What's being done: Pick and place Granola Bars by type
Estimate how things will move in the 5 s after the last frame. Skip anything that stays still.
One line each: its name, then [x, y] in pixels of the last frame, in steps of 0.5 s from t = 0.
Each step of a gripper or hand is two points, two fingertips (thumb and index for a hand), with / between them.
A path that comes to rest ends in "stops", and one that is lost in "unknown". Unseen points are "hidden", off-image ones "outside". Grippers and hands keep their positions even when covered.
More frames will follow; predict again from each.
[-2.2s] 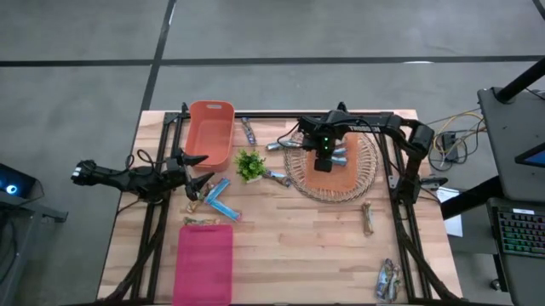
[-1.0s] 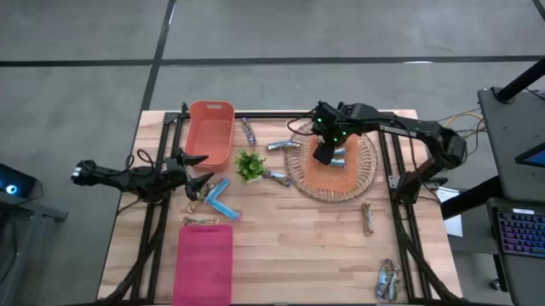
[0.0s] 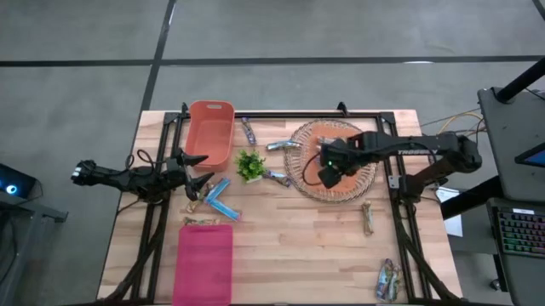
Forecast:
gold-wrapped granola bar: [367, 218] hidden hidden hidden hidden hidden hidden [333, 213] [304, 198] [267, 180] [230, 161]
robot's right gripper: [332, 176]/[344, 169] [348, 196]/[362, 189] [358, 211]/[374, 206] [357, 220]/[373, 217] [360, 223]/[375, 221] [365, 223]/[371, 222] [362, 220]/[362, 220] [343, 223]/[343, 222] [307, 210]/[307, 209] [273, 186]/[273, 186] [232, 170]/[232, 170]

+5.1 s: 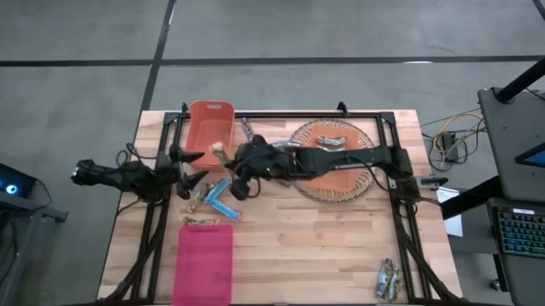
gold-wrapped granola bar: [223, 157] [214, 139] [212, 144] [209, 147] [209, 150] [209, 149] [209, 148] [210, 144] [212, 130] hidden hidden
robot's left gripper: [205, 155]/[209, 171] [195, 143]/[198, 162] [209, 137]/[214, 157] [224, 141]/[228, 159] [223, 141]/[226, 154] [217, 138]/[220, 151] [219, 141]/[221, 150] [219, 142]/[219, 143] [220, 121]/[220, 122] [219, 109]/[219, 110] [221, 117]/[221, 117]
robot's right gripper: [226, 164]/[227, 164] [219, 141]/[219, 141] [217, 148]/[217, 147] [216, 155]/[216, 155] [216, 154]/[216, 154] [216, 156]/[216, 156] [216, 155]/[216, 155] [218, 155]/[219, 149] [248, 146]/[250, 134] [269, 143]/[272, 131] [276, 144]/[278, 132]

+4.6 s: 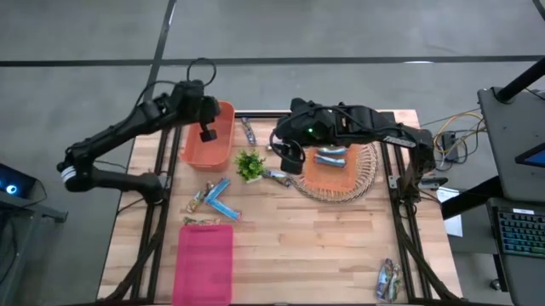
hand on the left: outside outside [177, 302]/[186, 289] [179, 302]/[187, 288] [176, 301]/[185, 288] [169, 302]/[178, 288] [166, 302]/[174, 287] [165, 302]/[173, 285] [167, 302]/[169, 285] [166, 304]/[163, 292] outside
robot's left gripper: [219, 108]/[219, 109] [221, 118]/[221, 118] [222, 119]/[222, 120] [223, 123]/[223, 123] [219, 121]/[219, 122] [214, 118]/[214, 118] [215, 119]/[215, 119] [214, 117]/[215, 120] [213, 114]/[214, 123] [207, 114]/[210, 126] [227, 115]/[230, 127]

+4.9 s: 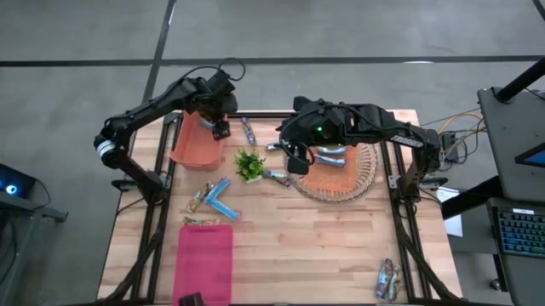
robot's left gripper: [223, 113]/[226, 125] [236, 128]/[239, 141] [258, 145]/[259, 160] [259, 151]/[260, 166] [260, 157]/[260, 172] stops
robot's right gripper: [276, 144]/[277, 131] [303, 138]/[304, 124] [351, 144]/[352, 131] [373, 201]/[366, 189] [364, 233]/[357, 224] [385, 257]/[374, 250] [397, 275]/[385, 270] [396, 290]/[384, 285] [402, 294]/[391, 290] stops

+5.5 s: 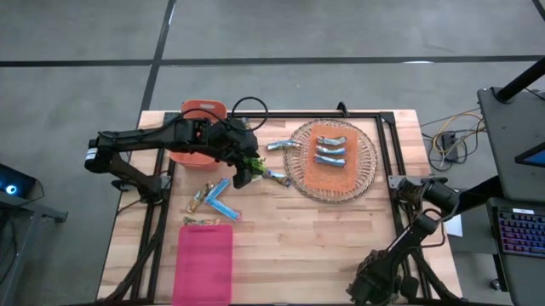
gold and silver granola bar: hidden hidden hidden hidden [292, 214] [276, 179] [261, 151] [248, 148] [245, 146] [242, 145] [239, 143]
robot's left gripper: [259, 157]/[261, 170] [258, 157]/[261, 170] [252, 159]/[254, 173] [246, 152]/[246, 167] [238, 145]/[237, 160] [235, 143]/[234, 158] [236, 138]/[234, 156] [247, 135]/[246, 153] [249, 141]/[247, 157] [249, 142]/[248, 152] [248, 145]/[248, 149]
robot's right gripper: [396, 290]/[396, 290] [400, 294]/[400, 294] [382, 282]/[382, 282] [337, 250]/[337, 250] [295, 215]/[295, 215] [275, 181]/[275, 181] [264, 147]/[264, 147] [250, 147]/[250, 147] [247, 141]/[247, 141] [244, 143]/[244, 143] [244, 146]/[244, 145]

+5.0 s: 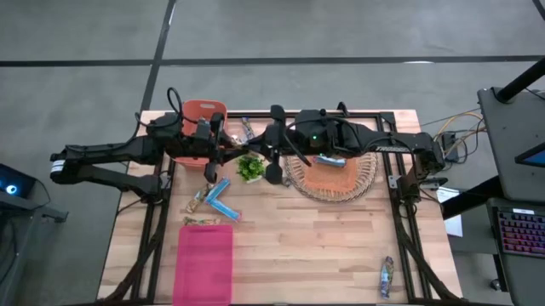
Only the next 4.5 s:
gold and silver granola bar: [239, 143] [234, 138] [223, 128] [212, 119] [211, 117] hidden hidden hidden [207, 136] [207, 136]
robot's left gripper: [248, 145]/[248, 149] [245, 139]/[245, 140] [228, 123]/[228, 124] [212, 116]/[212, 116] [205, 113]/[205, 113] [204, 116]/[204, 116] [202, 126]/[202, 126] [203, 130]/[203, 130] [203, 133]/[203, 133] [204, 125]/[206, 131]
robot's right gripper: [244, 146]/[244, 145] [252, 141]/[254, 127] [294, 143]/[296, 130] [310, 155]/[311, 145] [309, 164]/[309, 154] [309, 171]/[309, 161] stops

